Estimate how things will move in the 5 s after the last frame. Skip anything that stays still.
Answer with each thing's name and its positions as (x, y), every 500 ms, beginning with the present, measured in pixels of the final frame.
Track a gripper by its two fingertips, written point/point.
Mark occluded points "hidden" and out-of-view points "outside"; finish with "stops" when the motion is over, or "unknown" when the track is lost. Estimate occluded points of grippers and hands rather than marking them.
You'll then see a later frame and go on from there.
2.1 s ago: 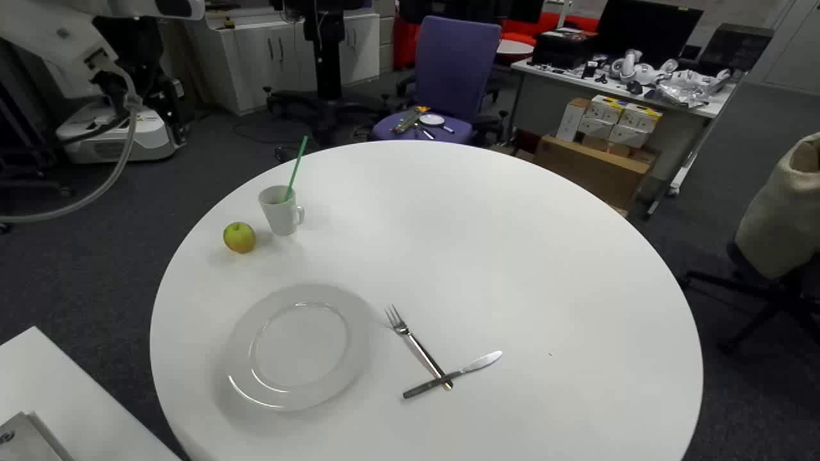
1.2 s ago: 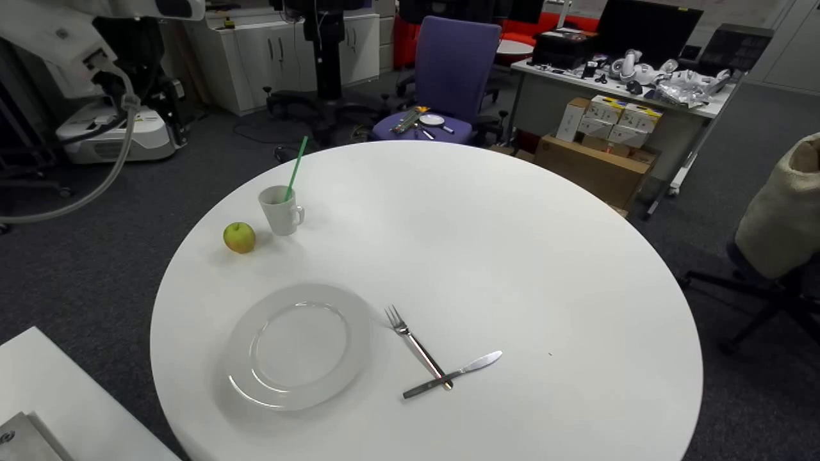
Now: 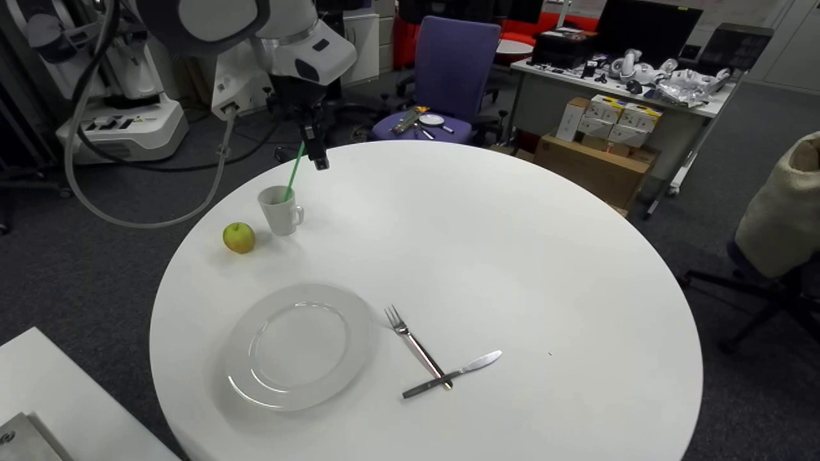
gripper: (326, 167)/(320, 133) (323, 175)/(314, 143) (315, 200)/(291, 176) (306, 218)/(273, 197) (307, 220)/(273, 200) (313, 238)/(267, 229) (341, 249)/(285, 247) (394, 246)/(341, 239) (395, 245)/(342, 239) (388, 258)/(334, 259) (409, 291)/(360, 309)

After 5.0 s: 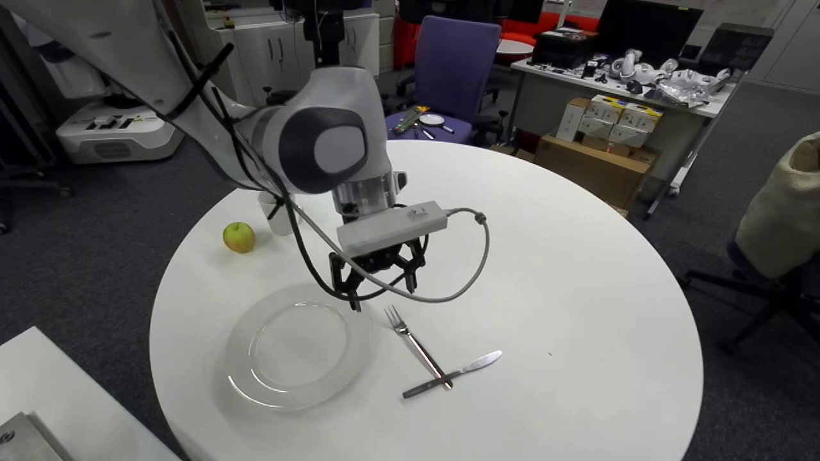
gripper: (409, 291)/(360, 309) (414, 306)/(372, 325) (415, 306)/(373, 325) (433, 306)/(391, 322) (436, 322)/(397, 337) (440, 327)/(405, 344) (438, 327)/(404, 345) (435, 331)/(413, 342) (437, 328)/(421, 335) (432, 330)/(427, 331) (439, 327)/(425, 332)

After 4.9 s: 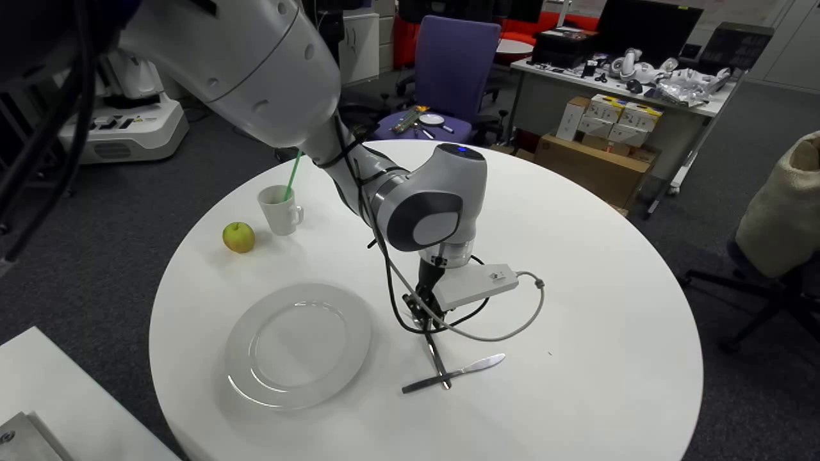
metal fork: (430, 346) (430, 346) (430, 346) (430, 346) (431, 346) (432, 336) (428, 308) (425, 281) (408, 271) (371, 288) (327, 277)
metal table knife: (454, 373) (454, 373) (454, 373) (454, 373) (454, 373) (452, 370) (447, 362) (442, 353) stops
gripper: (436, 329)/(427, 332) (451, 321)/(419, 327) (458, 321)/(415, 325) (462, 320)/(420, 327) (450, 335)/(416, 342) (438, 337)/(429, 339) (422, 317)/(416, 317) (433, 263)/(428, 262) (410, 269)/(405, 268) (383, 301)/(377, 299) (335, 272)/(330, 269)

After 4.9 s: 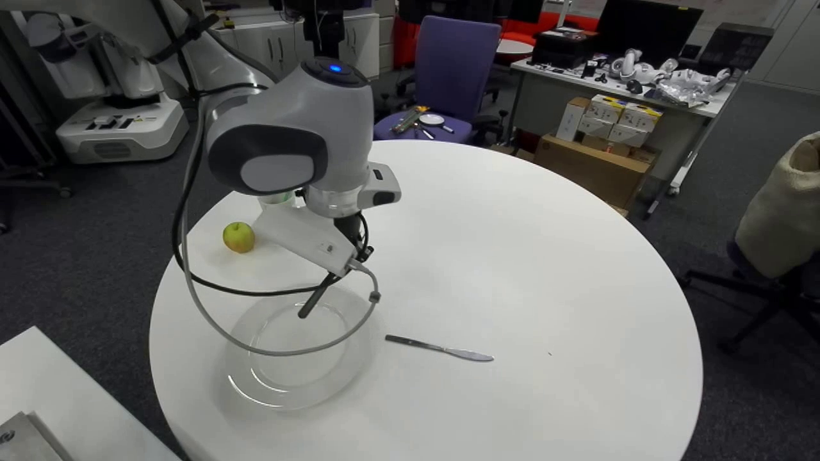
metal fork: (331, 278) (302, 273) (299, 298) (291, 307) (283, 315) (284, 322) stops
gripper: (342, 275)/(337, 273) (310, 273)/(305, 271) (309, 298)/(305, 295) (301, 307)/(297, 304) (290, 314)/(286, 311) (294, 323)/(290, 320) (296, 326)/(291, 322) (323, 312)/(299, 297) (327, 285)/(289, 263) (391, 259)/(365, 219) (405, 262)/(381, 222)

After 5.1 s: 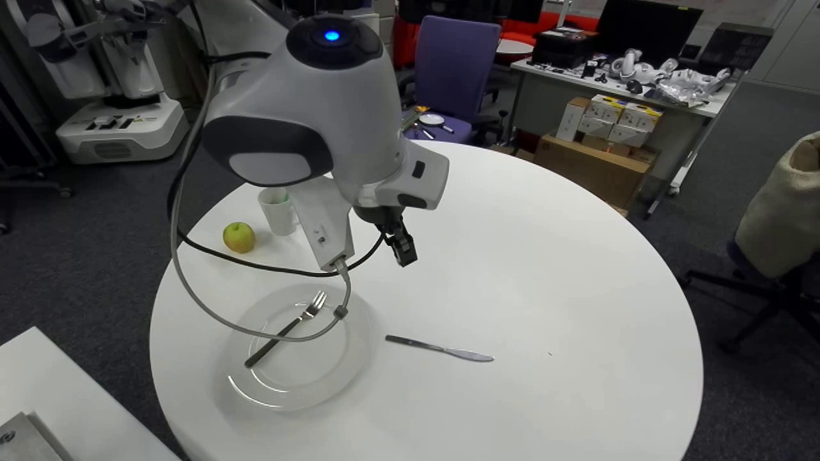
gripper: (405, 262)/(381, 222) (422, 260)/(404, 218) (442, 299)/(442, 255) (429, 324)/(438, 288) (430, 319)/(437, 285) (429, 319)/(437, 285) (429, 319)/(437, 285) (420, 324)/(428, 291) (419, 335)/(427, 303) (421, 343)/(429, 312) (423, 348)/(431, 316)

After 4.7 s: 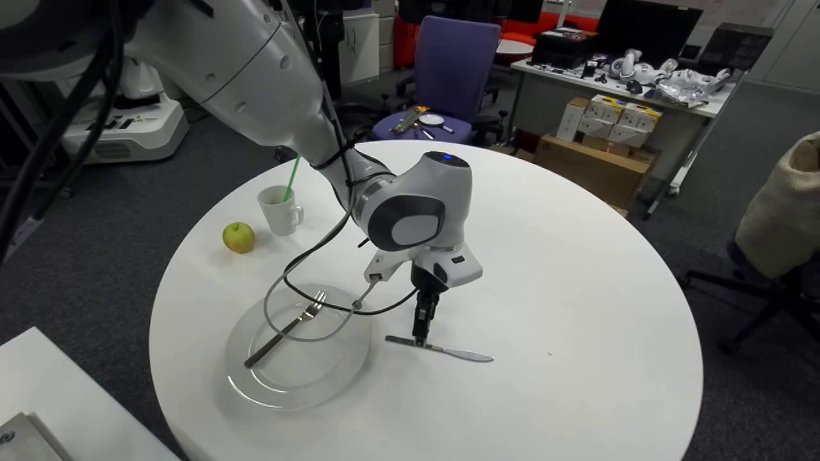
gripper: (422, 345)/(429, 314) (424, 347)/(432, 315) (425, 342)/(436, 310) (424, 343)/(434, 310) (416, 357)/(424, 324) (420, 369)/(428, 332) (421, 368)/(427, 330) (423, 369)/(416, 332) (415, 365)/(407, 339) (413, 351)/(411, 345) (415, 355)/(413, 349)

